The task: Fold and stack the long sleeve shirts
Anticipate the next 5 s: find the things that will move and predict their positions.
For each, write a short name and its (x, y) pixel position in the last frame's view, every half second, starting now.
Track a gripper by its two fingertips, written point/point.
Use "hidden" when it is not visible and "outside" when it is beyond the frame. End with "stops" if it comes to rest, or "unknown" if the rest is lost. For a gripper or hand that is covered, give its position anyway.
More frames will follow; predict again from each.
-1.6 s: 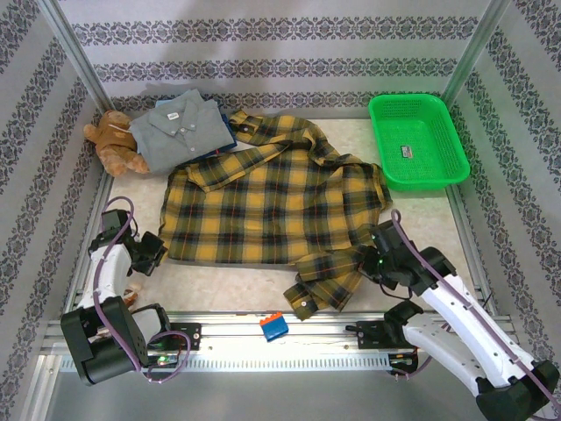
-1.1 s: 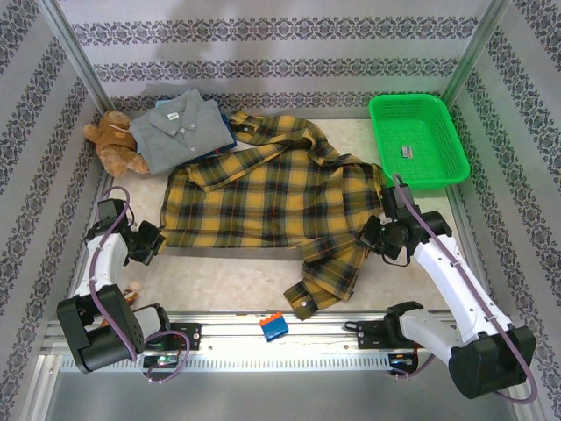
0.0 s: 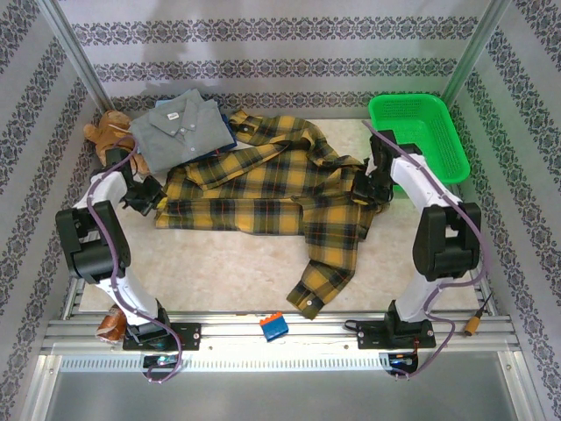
yellow and black plaid shirt: (283, 196) (283, 196) (282, 195) (281, 195) (281, 194) (280, 189) (278, 184) (278, 181) (277, 182) (272, 188) (269, 193)
robot's left gripper: (164, 201)/(164, 200) (158, 206)/(166, 196) (162, 186)/(182, 167) (210, 209)/(230, 198) (208, 217)/(228, 205) (202, 214)/(222, 202) (204, 220)/(223, 207) (202, 224)/(221, 210) (191, 225)/(211, 212) (185, 229)/(207, 218) (186, 235)/(208, 224)
robot's right gripper: (357, 200)/(357, 200) (357, 196)/(357, 196) (354, 185)/(378, 191) (306, 283)/(328, 275) (305, 289)/(315, 285) (304, 236)/(304, 236) (315, 148)/(315, 148) (313, 107)/(313, 107) (298, 113)/(299, 113) (291, 94)/(306, 92) (350, 204)/(371, 206)

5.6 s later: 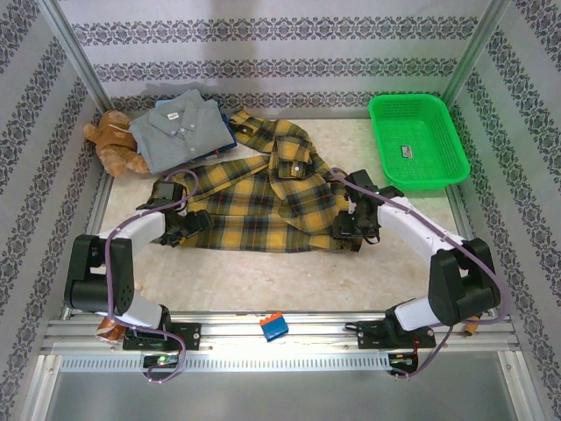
robot's left gripper: (186, 237)/(208, 226) (185, 237)/(207, 226) (182, 238)/(204, 227) (183, 241)/(206, 228) (190, 200)/(216, 188) (204, 200)/(231, 190) (199, 203)/(226, 194) (195, 210)/(223, 200) (196, 222)/(223, 210) (162, 212)/(184, 192) (151, 210)/(172, 189)
robot's right gripper: (340, 232)/(357, 233) (354, 239)/(355, 239) (366, 239)/(366, 239) (373, 235)/(390, 238) (300, 188)/(319, 182) (278, 179)/(294, 170) (281, 185)/(291, 178) (287, 181)/(288, 181) (304, 151)/(305, 151) (281, 198)/(282, 198) (198, 207)/(198, 207)

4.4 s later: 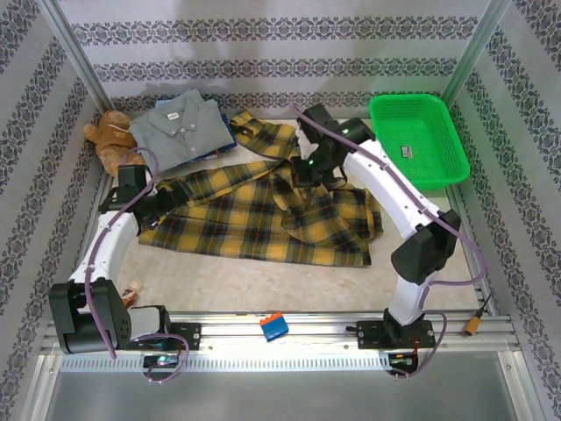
robot's left gripper: (165, 214)/(188, 195) (155, 211)/(176, 190) (146, 219)/(167, 197) (145, 230)/(166, 207) (166, 257)/(188, 240) (179, 259)/(192, 246) (179, 258)/(189, 248) (179, 246)/(188, 235) (180, 245)/(181, 244) (159, 227)/(160, 226) (151, 222)/(152, 222)
robot's right gripper: (296, 185)/(297, 185) (208, 205)/(208, 205) (188, 215)/(188, 216) (178, 210)/(196, 222) (274, 180)/(298, 187) (309, 219)/(335, 221) (309, 221)/(334, 222) (307, 221)/(331, 223) (310, 226)/(335, 228) (329, 227)/(355, 233) (322, 229)/(344, 234)

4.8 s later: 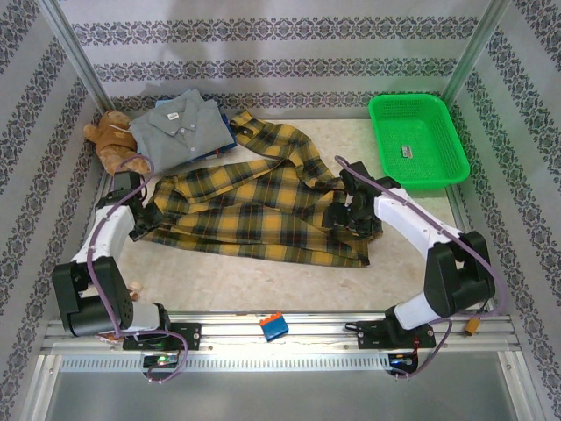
yellow and black plaid shirt: (267, 202) (267, 202) (267, 202) (266, 203) (266, 203) (266, 203) (265, 203) (266, 204) (274, 214) (280, 228) (281, 231)
robot's left gripper: (152, 226)/(152, 226) (152, 221)/(153, 221) (140, 229)/(159, 215) (149, 224)/(161, 216) (154, 226)/(162, 221) (157, 219)/(159, 218) (154, 213)/(156, 212) (145, 214)/(161, 206) (165, 238)/(178, 228) (169, 267)/(181, 253) (179, 239)/(195, 220)
robot's right gripper: (328, 226)/(352, 232) (315, 234)/(337, 239) (315, 236)/(337, 241) (316, 238)/(337, 243) (316, 238)/(337, 243) (316, 239)/(337, 243) (316, 240)/(337, 245) (321, 245)/(341, 249) (334, 260)/(356, 261) (349, 273)/(372, 273) (334, 229)/(367, 229)

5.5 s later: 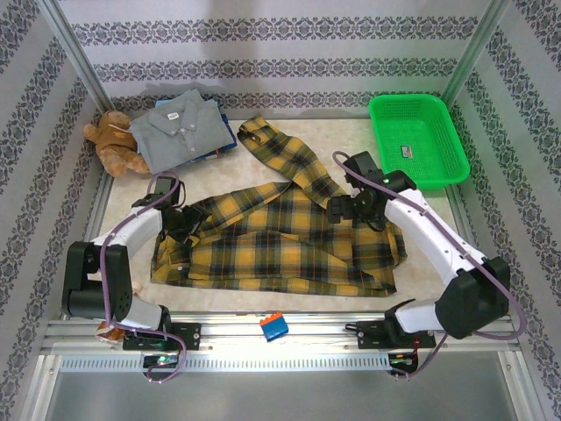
robot's left gripper: (198, 238)/(209, 220) (198, 241)/(207, 225) (200, 237)/(208, 224) (203, 232)/(206, 227) (204, 227)/(204, 226) (202, 209)/(202, 208) (198, 175)/(198, 175) (194, 177)/(195, 176) (192, 177)/(193, 177) (191, 178)/(192, 177) (188, 174)/(189, 174)
robot's right gripper: (336, 215)/(369, 215) (340, 220)/(373, 219) (341, 223)/(374, 224) (338, 223)/(370, 224) (332, 219)/(362, 221) (334, 196)/(364, 198) (319, 176)/(341, 173) (305, 195)/(321, 189) (300, 179)/(312, 174) (304, 178)/(313, 174) (314, 173)/(314, 173)

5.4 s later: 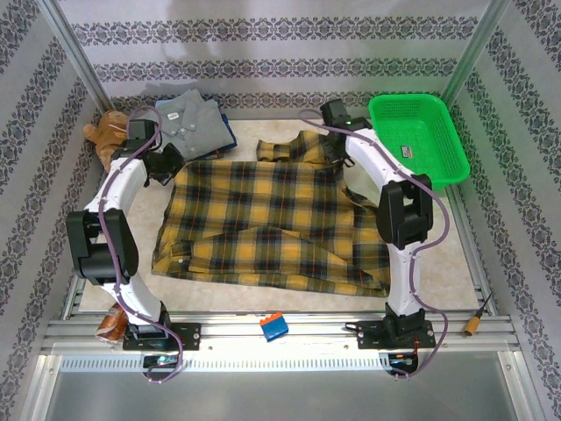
yellow and black plaid shirt: (280, 220) (281, 219) (281, 220) (281, 225) (281, 230) (281, 234) stops
robot's left gripper: (181, 166)/(181, 166) (184, 169)/(185, 168) (186, 169)/(186, 169) (179, 172)/(179, 171) (175, 184)/(175, 183) (172, 194)/(173, 194) (172, 207)/(173, 207) (160, 213)/(172, 200) (210, 191)/(225, 180) (215, 216)/(229, 205) (215, 195)/(232, 181)
robot's right gripper: (343, 152)/(343, 152) (349, 139)/(349, 139) (341, 145)/(342, 144) (364, 170)/(364, 169) (368, 178)/(369, 178) (365, 207)/(366, 207) (363, 222)/(363, 222) (359, 233)/(376, 225) (352, 181)/(382, 179) (338, 220)/(360, 225) (303, 170)/(328, 169)

